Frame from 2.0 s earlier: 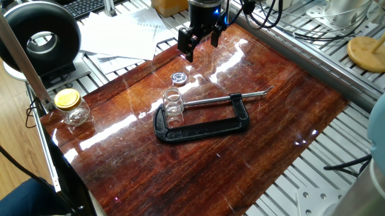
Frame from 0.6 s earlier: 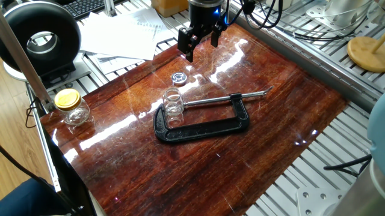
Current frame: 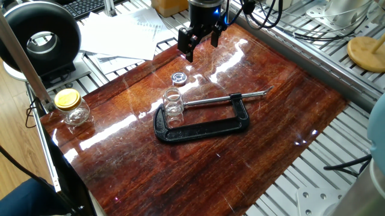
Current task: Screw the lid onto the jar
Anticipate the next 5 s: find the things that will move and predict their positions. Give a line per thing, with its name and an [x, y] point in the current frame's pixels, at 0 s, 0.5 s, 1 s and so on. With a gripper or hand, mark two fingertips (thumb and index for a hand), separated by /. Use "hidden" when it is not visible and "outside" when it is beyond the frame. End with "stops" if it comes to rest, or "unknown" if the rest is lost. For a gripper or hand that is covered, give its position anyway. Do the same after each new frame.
gripper: [190, 60]/[213, 47] [204, 62]/[205, 62] [207, 64]/[207, 64] [203, 57]/[203, 57] [204, 49]/[204, 49] [203, 49]/[203, 49] [203, 52]/[203, 51] [202, 54]/[202, 54] [200, 53]/[200, 52] [190, 54]/[190, 54] [187, 53]/[187, 53]

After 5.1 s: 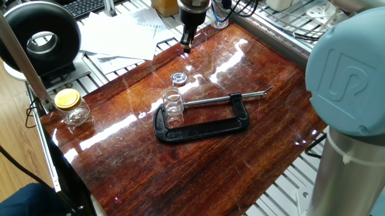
small silver lid: [179, 78] [179, 78] [179, 78] [179, 78] [180, 76] [182, 69] [185, 63] [188, 60] [190, 58] [189, 62] [186, 71]
hand on the right: outside outside [76, 201]/[84, 201] [123, 205]/[129, 198] [130, 203]/[135, 196] stops
gripper: [186, 54]/[186, 52] [182, 62]/[185, 49] [176, 78]/[177, 66] [177, 85]/[178, 73] [178, 86]/[179, 76] [181, 78]/[181, 74] [184, 66]/[184, 66] [185, 65]/[185, 64] [188, 60]/[188, 59] [190, 63]/[191, 63] [186, 74]/[186, 73]

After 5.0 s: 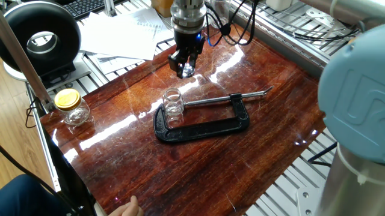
small silver lid: [186, 71] [186, 71] [186, 73] [174, 82] [171, 92] [172, 92] [172, 91] [171, 91] [168, 90] [170, 91] [171, 93]
hand on the left: outside [37, 203]/[40, 190] [86, 163]/[88, 154] [157, 133]/[156, 125] [155, 129]/[158, 113] [159, 123]/[159, 104] [163, 116]/[161, 96] [167, 113]/[162, 92] [173, 114]/[165, 93] stops
hand on the right: [129, 203]/[134, 197] [129, 201]/[136, 195] [136, 171]/[151, 164] [154, 138]/[177, 124] [156, 136]/[177, 128] stops
gripper: [186, 74]/[186, 73] [186, 74]/[186, 73] [184, 75]/[184, 75] [173, 86]/[174, 86] [170, 93]/[170, 93] [171, 95]/[171, 94] [173, 96]/[173, 95] [170, 94]/[170, 93] [168, 91]/[168, 91] [172, 94]/[172, 94] [173, 96]/[173, 95]

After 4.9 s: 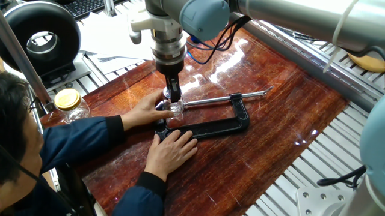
small silver lid: [171, 92] [171, 94] [171, 94] [173, 94] [173, 93] [173, 92] [172, 90] [165, 85] [153, 81] stops
gripper: [173, 95]/[173, 95] [173, 98]/[173, 98] [173, 97]/[173, 97] [174, 95]/[174, 95] [174, 93]/[174, 93] [175, 91]/[175, 91] [173, 89]/[175, 86] [157, 90]/[171, 80] [154, 87]/[171, 73] [154, 87]/[168, 72] [159, 83]/[168, 67]

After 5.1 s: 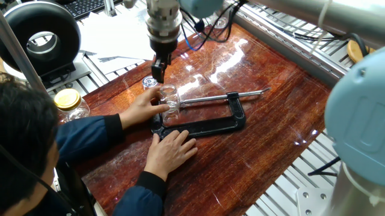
hand on the left: [169, 107]/[162, 88] [171, 112]/[164, 89] [166, 118]/[162, 92] [166, 121]/[162, 94] [164, 118]/[156, 99] [168, 135]/[165, 126] stops
hand on the right: [155, 134]/[177, 131] [157, 135]/[179, 131] [158, 136]/[180, 133] [157, 137]/[185, 134] stops
gripper: [161, 82]/[167, 67] [172, 72]/[172, 71] [173, 72]/[173, 72] [170, 72]/[170, 72] [166, 66]/[166, 65] [154, 63]/[153, 60] [151, 70]/[150, 58] [154, 72]/[153, 60] [154, 72]/[154, 66] [157, 63]/[157, 63] [161, 54]/[161, 53]

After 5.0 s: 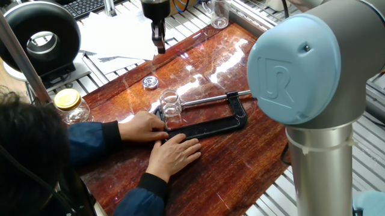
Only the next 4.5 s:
gripper: [161, 54]/[161, 54] [160, 52]/[160, 52] [160, 51]/[160, 51] [156, 56]/[156, 56] [154, 71]/[154, 71] [157, 76]/[157, 75] [150, 84]/[151, 72] [144, 89]/[144, 77] [146, 90]/[145, 78] [151, 90]/[149, 78]

